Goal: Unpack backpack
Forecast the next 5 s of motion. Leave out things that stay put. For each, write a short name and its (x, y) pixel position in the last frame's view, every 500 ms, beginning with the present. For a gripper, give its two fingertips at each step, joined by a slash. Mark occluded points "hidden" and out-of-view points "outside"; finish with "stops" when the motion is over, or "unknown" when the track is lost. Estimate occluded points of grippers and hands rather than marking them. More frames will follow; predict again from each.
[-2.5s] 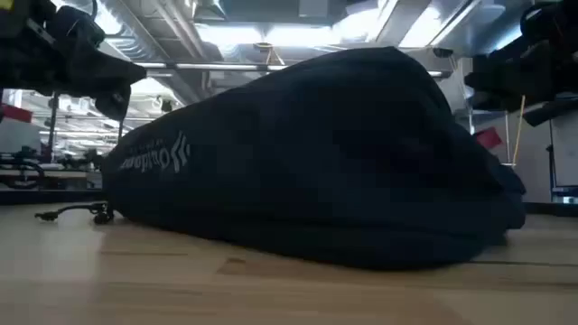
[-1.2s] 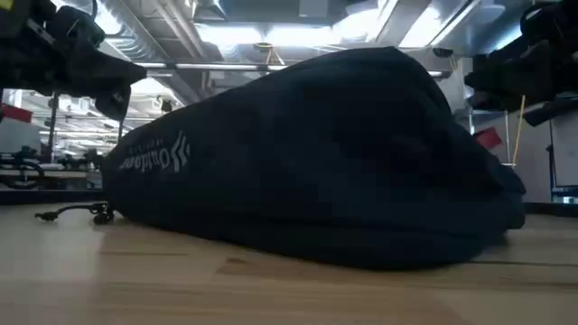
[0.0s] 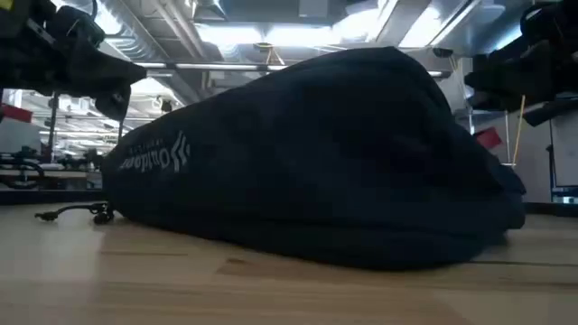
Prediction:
left gripper: (146, 71)/(144, 75) (146, 71)/(144, 75) (146, 71)/(144, 75) (148, 63)/(147, 67) (150, 54)/(149, 59) (179, 55)/(177, 60) (211, 35)/(210, 40) (213, 32)/(211, 36) (213, 32)/(211, 36) (203, 46)/(201, 51) (181, 60)/(179, 63)
right gripper: (464, 79)/(466, 82) (463, 74)/(465, 78) (462, 70)/(464, 74) (460, 75)/(462, 79) (457, 81)/(459, 85) (452, 89)/(454, 93) stops

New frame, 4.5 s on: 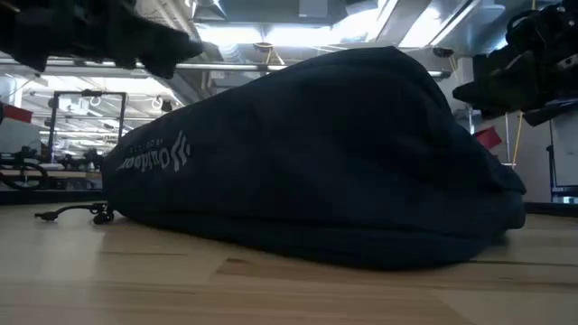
left gripper: (203, 46)/(201, 51) (181, 60)/(179, 63) (168, 62)/(166, 65) (155, 63)/(153, 67) (144, 64)/(142, 68) (138, 58)/(135, 63) stops
right gripper: (452, 91)/(454, 95) (452, 92)/(454, 96) (452, 93)/(454, 97) (452, 95)/(454, 98) (452, 96)/(454, 99) (452, 96)/(454, 100) (453, 91)/(455, 95) (456, 78)/(458, 81) (459, 96)/(453, 93) (463, 122)/(447, 111) (471, 125)/(440, 110)

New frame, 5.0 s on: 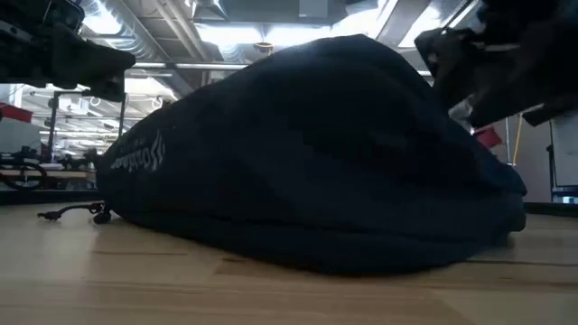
dark navy drawstring backpack: (314, 160) (314, 160) (314, 160) (314, 160) (314, 160) (314, 162) (314, 168) (319, 162) (320, 160) (322, 159) (330, 139)
right gripper: (471, 125)/(440, 110) (490, 121)/(438, 110) (477, 107)/(428, 90) (481, 130)/(430, 110) (486, 153)/(432, 129) (491, 174)/(436, 148) (497, 185)/(451, 164) (536, 186)/(477, 167) (547, 187)/(498, 171) (551, 190)/(528, 179) (546, 143)/(536, 140)

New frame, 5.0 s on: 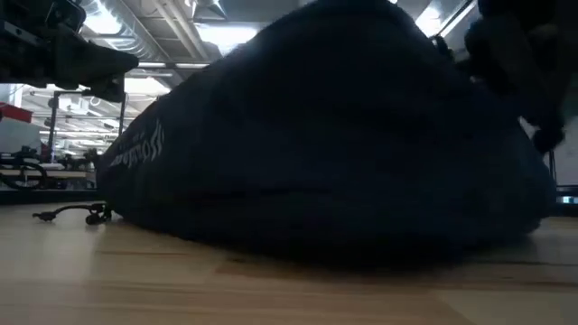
dark navy drawstring backpack: (330, 139) (312, 128) (276, 120) (258, 105) (251, 93) (247, 86) (244, 66) (248, 57) (248, 67) (215, 75) (181, 83)
right gripper: (546, 143)/(536, 140) (445, 107)/(439, 103) (385, 67)/(381, 64) (357, 19)/(354, 18) (345, 0)/(341, 0) outside outside outside outside outside outside

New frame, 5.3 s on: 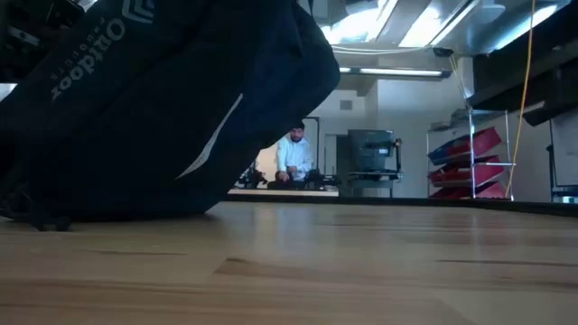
dark navy drawstring backpack: (161, 88) (197, 78) (208, 80) (217, 81) (230, 79) (287, 77) (347, 77) (401, 80) (406, 83) (393, 88) (378, 97)
left gripper: (140, 68)/(137, 72) (117, 90)/(108, 99) (130, 118)/(111, 127) (145, 142)/(117, 151) (174, 149)/(145, 160) (223, 150)/(191, 163) (276, 159)/(244, 170) (310, 173)/(280, 182) (314, 177)/(289, 185) (316, 180)/(294, 187) (318, 183)/(295, 190)

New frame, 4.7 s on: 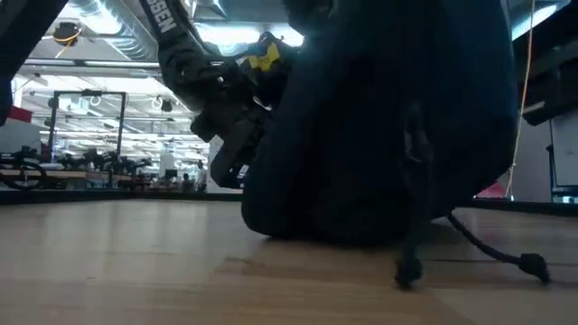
dark navy drawstring backpack: (390, 90) (370, 101) (332, 110) (375, 97) (411, 88) (404, 86) (394, 77) (395, 80) (393, 83) (389, 85) (385, 81)
left gripper: (321, 181)/(298, 188) (316, 185)/(294, 191) (280, 185)/(262, 190) (299, 172)/(286, 176) (331, 198)/(323, 200) (350, 191)/(343, 195) (357, 187)/(350, 190) (354, 196)/(348, 200) (359, 198)/(353, 202) (365, 198)/(359, 202) (372, 200)/(367, 204)

